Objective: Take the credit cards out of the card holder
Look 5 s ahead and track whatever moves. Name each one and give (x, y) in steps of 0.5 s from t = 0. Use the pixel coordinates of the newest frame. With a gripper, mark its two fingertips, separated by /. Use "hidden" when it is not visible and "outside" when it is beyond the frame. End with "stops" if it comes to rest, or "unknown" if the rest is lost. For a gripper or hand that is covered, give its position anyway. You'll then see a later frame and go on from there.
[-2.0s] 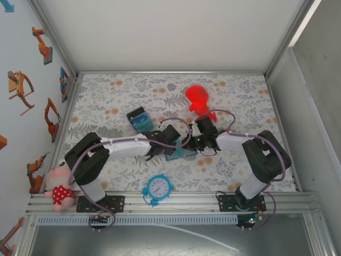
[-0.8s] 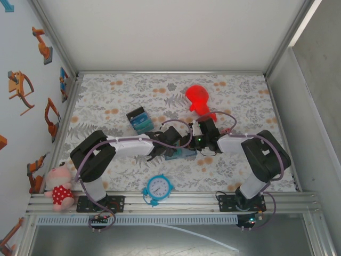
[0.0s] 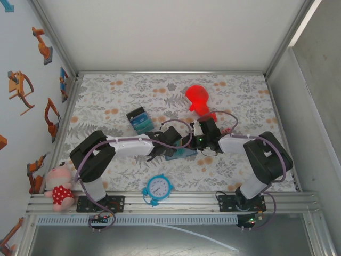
first teal credit card: (177, 147) (183, 145) (184, 141) (180, 138) (174, 143) (173, 148) (170, 146) (162, 137) (157, 128) (157, 123) (158, 120)
robot's left gripper: (153, 139)/(169, 147) (152, 138)/(169, 145) (146, 130)/(165, 135) (138, 125)/(156, 130) (152, 129)/(165, 140) (164, 140)/(168, 147) (168, 146)/(168, 146) (158, 138)/(158, 138) (153, 129)/(153, 129) (154, 125)/(154, 125) (150, 121)/(158, 125)
robot's right gripper: (180, 144)/(180, 144) (186, 143)/(186, 143) (187, 138)/(187, 138) (182, 135)/(182, 135) (175, 141)/(175, 141) (174, 146)/(174, 146) (174, 145)/(174, 145) (176, 133)/(181, 129) (167, 125)/(172, 124) (163, 122)/(164, 121) (161, 121)/(161, 121)

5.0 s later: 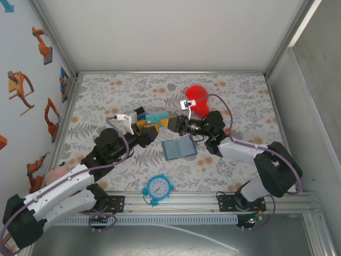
first teal credit card: (158, 120) (162, 130) (166, 139) (166, 141) (166, 143) (164, 142) (145, 126) stops
robot's left gripper: (150, 121)/(158, 125) (142, 116)/(156, 126) (163, 133)/(166, 139) (165, 135)/(167, 141) (166, 138)/(166, 139) (165, 138)/(165, 138) (147, 121)/(147, 121) (143, 119)/(143, 119) (145, 118)/(145, 118) (146, 119)/(146, 119) (144, 122)/(144, 122)
robot's right gripper: (161, 121)/(161, 121) (165, 130)/(165, 130) (169, 139)/(169, 139) (169, 141)/(169, 141) (169, 142)/(169, 142) (171, 141)/(173, 136) (177, 132)/(186, 124) (179, 128)/(193, 121) stops

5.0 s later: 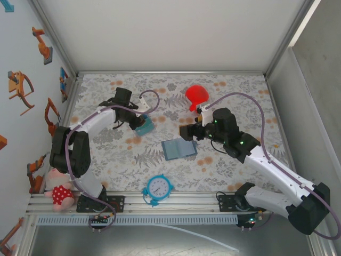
robot's left gripper: (144, 122)/(144, 122) (142, 118)/(146, 123) (126, 107)/(141, 118) (112, 113)/(131, 117) (110, 118)/(128, 118) (110, 118)/(128, 118) (109, 118)/(128, 118) (116, 118)/(134, 121) (117, 116)/(135, 119) (125, 117)/(144, 122) (138, 121)/(156, 130)
robot's right gripper: (180, 127)/(194, 120) (182, 128)/(194, 123) (170, 145)/(179, 140) (168, 154)/(176, 148) (167, 156)/(177, 149) (167, 157)/(176, 150) (167, 156)/(175, 150) (169, 153)/(176, 149) (174, 150)/(180, 146) (181, 147)/(187, 144) (190, 142)/(195, 141)

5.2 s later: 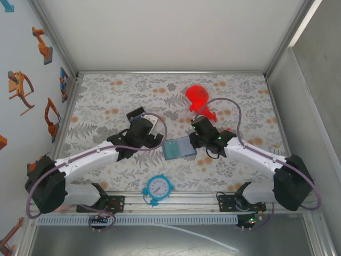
robot's left gripper: (141, 125)/(158, 135) (150, 132)/(165, 143) (150, 136)/(164, 146) (149, 137)/(164, 147) (149, 137)/(164, 147) (149, 137)/(164, 147) (149, 137)/(164, 147) (149, 137)/(164, 147) (149, 136)/(164, 147) (151, 134)/(165, 145) (158, 131)/(171, 143)
robot's right gripper: (193, 138)/(196, 137) (188, 138)/(190, 138) (182, 142)/(184, 142) (176, 143)/(178, 144) (175, 146)/(177, 146) (174, 146)/(176, 146) (175, 146)/(175, 146) (177, 145)/(177, 145) (179, 145)/(179, 145) stops

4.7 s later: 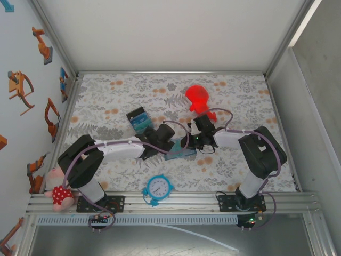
second teal credit card: (175, 147) (177, 146) (178, 146) (179, 146) (179, 146) (185, 141) (185, 133) (180, 140) (173, 145) (173, 150) (169, 148)
robot's left gripper: (153, 131)/(168, 142) (158, 132)/(171, 144) (158, 132)/(171, 144) (158, 133)/(171, 145) (158, 133)/(171, 145) (158, 132)/(171, 144) (149, 119)/(166, 130) (137, 119)/(155, 130) (154, 132)/(163, 145) (165, 144)/(168, 150) (167, 150)/(167, 150)
robot's right gripper: (181, 145)/(181, 145) (182, 145)/(182, 145) (182, 143)/(183, 143) (178, 141)/(180, 142) (178, 142)/(178, 142) (185, 137)/(185, 137) (186, 129)/(186, 129) (180, 136)/(180, 136) (171, 142)/(171, 142) (171, 147)/(171, 147) (169, 150)/(171, 145)

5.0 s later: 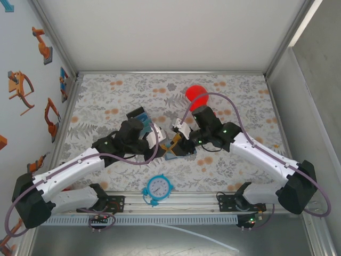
second teal credit card: (169, 148) (158, 134) (162, 130) (164, 134) (166, 141) (169, 147) (169, 149) (167, 146) (162, 139) (149, 130) (145, 127)
robot's left gripper: (167, 150)/(167, 150) (155, 137)/(155, 137) (158, 133)/(158, 133) (159, 133)/(160, 134) (152, 126)/(158, 135) (164, 138)/(167, 146) (167, 146)/(168, 149) (166, 146)/(166, 146) (159, 139)/(159, 139) (149, 131)/(149, 131) (142, 126)/(142, 126)
robot's right gripper: (169, 150)/(171, 145) (171, 138)/(176, 130) (165, 129)/(167, 125) (167, 128)/(167, 128) (170, 138)/(170, 138) (172, 146)/(172, 146) (172, 147)/(172, 147) (173, 148)/(174, 140) (177, 140)/(183, 129) (189, 130)/(201, 120) (200, 126)/(219, 119)

